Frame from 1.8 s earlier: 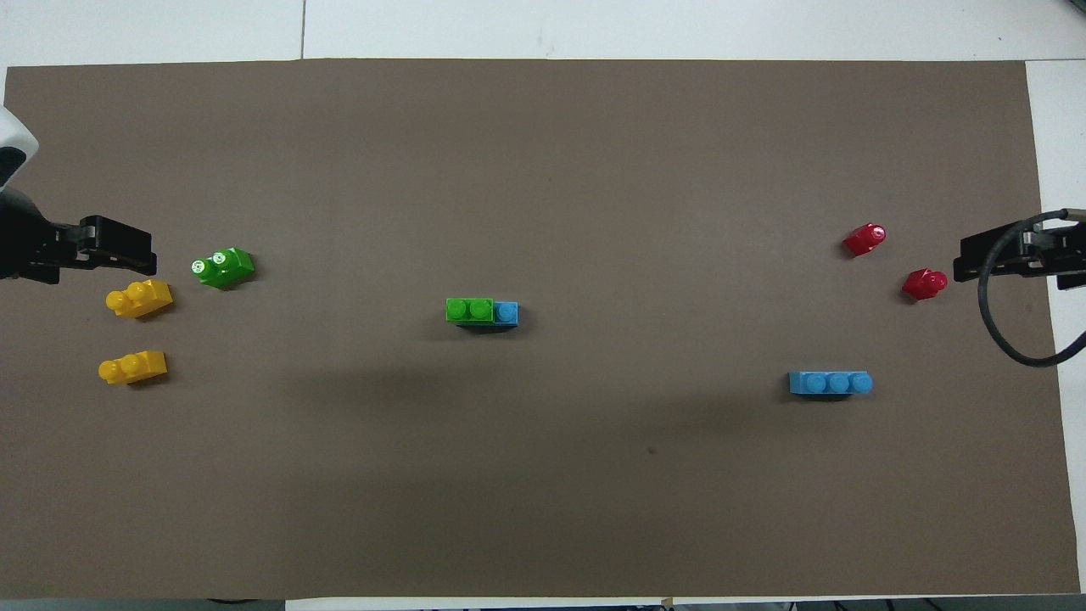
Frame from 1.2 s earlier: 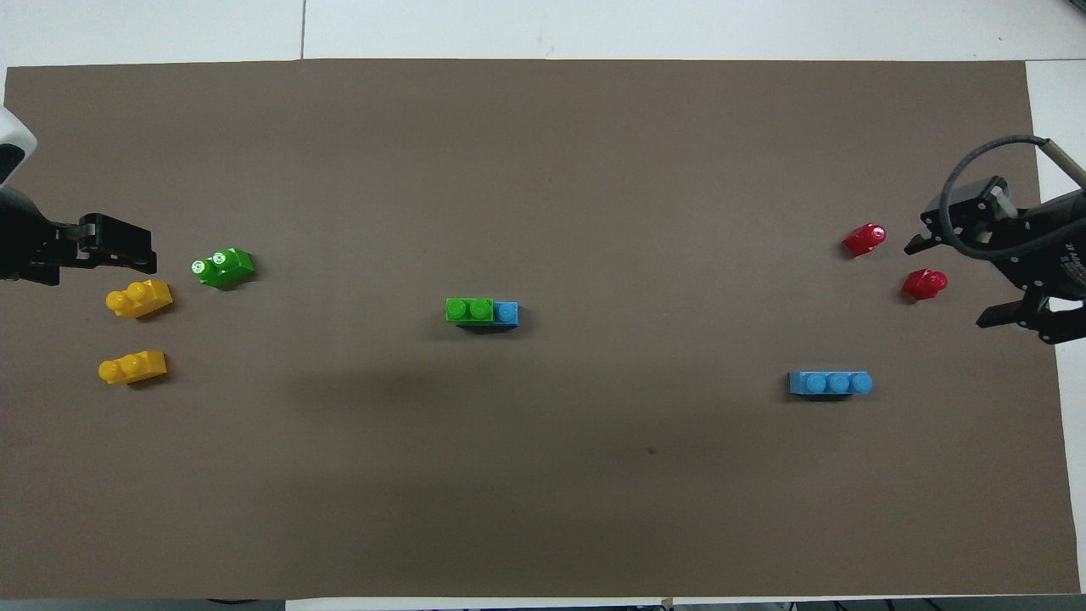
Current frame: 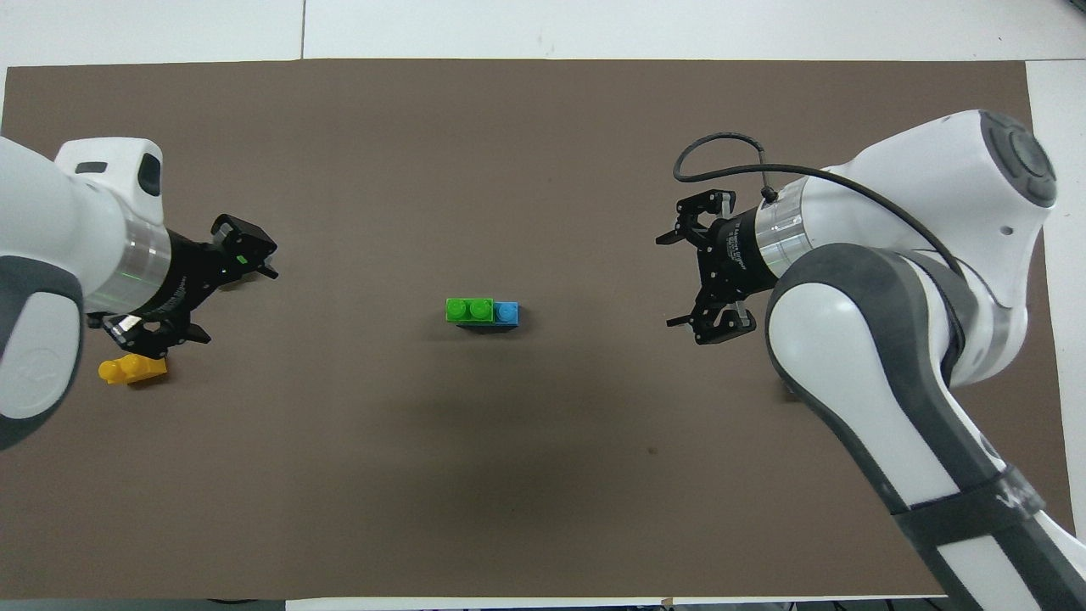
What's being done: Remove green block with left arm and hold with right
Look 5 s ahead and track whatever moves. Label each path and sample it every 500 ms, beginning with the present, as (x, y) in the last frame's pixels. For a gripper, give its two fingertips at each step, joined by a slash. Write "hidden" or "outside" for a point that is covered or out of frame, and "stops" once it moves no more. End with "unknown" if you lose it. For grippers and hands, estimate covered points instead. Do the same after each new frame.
green brick: (470, 311) (470, 311) (470, 311) (470, 311) (470, 311) (470, 311) (470, 311) (470, 311) (470, 310) (468, 305) (449, 296)
robot's left gripper: (261, 270)/(196, 328) (369, 269)/(351, 342) (402, 256)/(401, 326) (428, 271)/(431, 336) (446, 275)/(452, 338) (457, 281)/(464, 342) (458, 280)/(465, 341) (463, 292)/(467, 331) (464, 300)/(467, 322) (465, 298)/(467, 320) (447, 281)/(448, 304)
robot's right gripper: (677, 319)/(666, 244) (592, 324)/(590, 256) (560, 336)/(562, 272) (532, 350)/(533, 290) (517, 359)/(516, 299) (516, 350)/(516, 291) (514, 343)/(515, 285) (513, 338)/(514, 279) (510, 324)/(510, 294) stops

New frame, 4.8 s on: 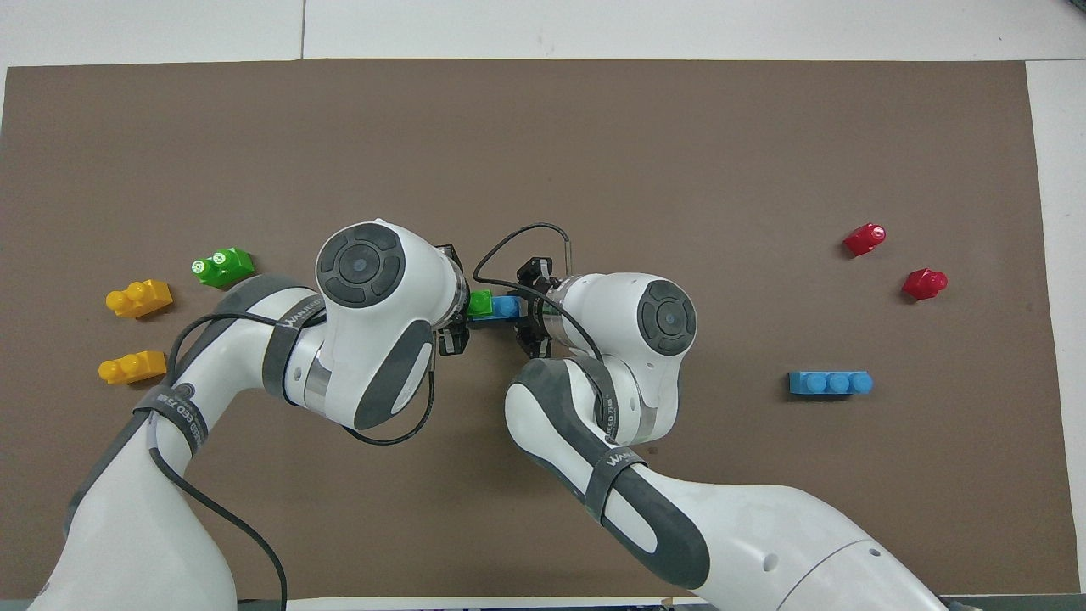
green brick: (467, 302) (426, 291) (313, 300) (215, 312) (199, 325) (212, 333) (225, 340) (238, 348) stops
long blue brick: (489, 309) (489, 309) (493, 305) (544, 258) (704, 244) (731, 262) (758, 280) (784, 297) stops
robot's left gripper: (462, 293)/(465, 316) (416, 279)/(415, 303) (309, 283)/(300, 308) (223, 293)/(206, 313) (208, 306)/(186, 320) (212, 324)/(188, 331) (238, 329)/(216, 335) (249, 334)/(227, 340) (262, 337)/(219, 348) (261, 319)/(202, 335) (218, 284)/(148, 300)
robot's right gripper: (511, 316)/(511, 293) (511, 316)/(511, 293) (511, 314)/(512, 291) (566, 268)/(565, 244) (737, 251)/(734, 227) (811, 285)/(809, 262) (805, 300)/(803, 278) (804, 304)/(801, 282) (813, 317)/(804, 261) (871, 300)/(851, 231) (965, 270)/(911, 208)

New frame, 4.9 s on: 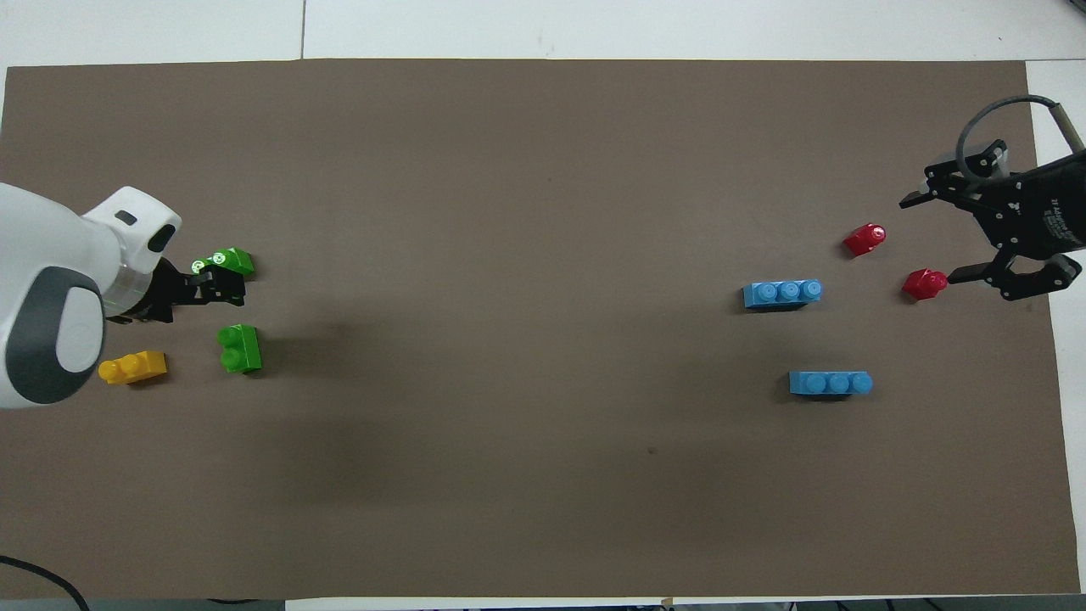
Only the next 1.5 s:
robot's left gripper: (236, 297)/(169, 313) (184, 271)/(105, 284) (146, 258)/(58, 270) (141, 267)/(48, 277)
robot's right gripper: (951, 272)/(907, 204) (1014, 266)/(928, 238) (1026, 270)/(934, 259) (1026, 266)/(933, 258)

